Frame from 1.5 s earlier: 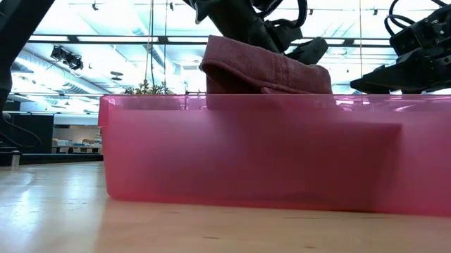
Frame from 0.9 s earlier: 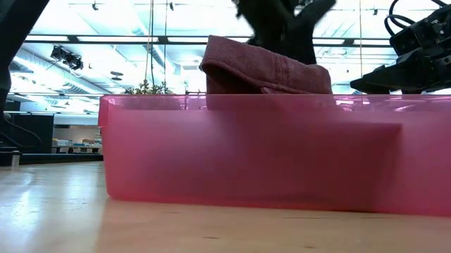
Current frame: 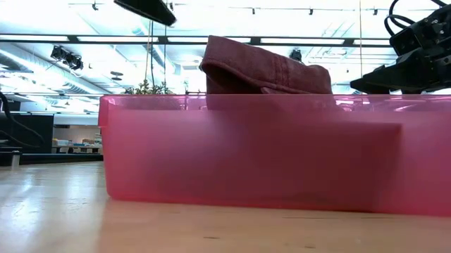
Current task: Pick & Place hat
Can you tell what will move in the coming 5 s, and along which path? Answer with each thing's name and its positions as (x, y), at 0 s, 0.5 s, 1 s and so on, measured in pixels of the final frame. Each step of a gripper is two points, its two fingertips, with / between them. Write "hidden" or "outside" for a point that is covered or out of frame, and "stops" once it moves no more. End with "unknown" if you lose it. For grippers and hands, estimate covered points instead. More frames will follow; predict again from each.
robot's left gripper: (181, 17)/(174, 10) (131, 25)/(122, 17) (117, 37)/(110, 30) (109, 34)/(101, 26) (102, 37)/(93, 29) (104, 51)/(95, 46) stops

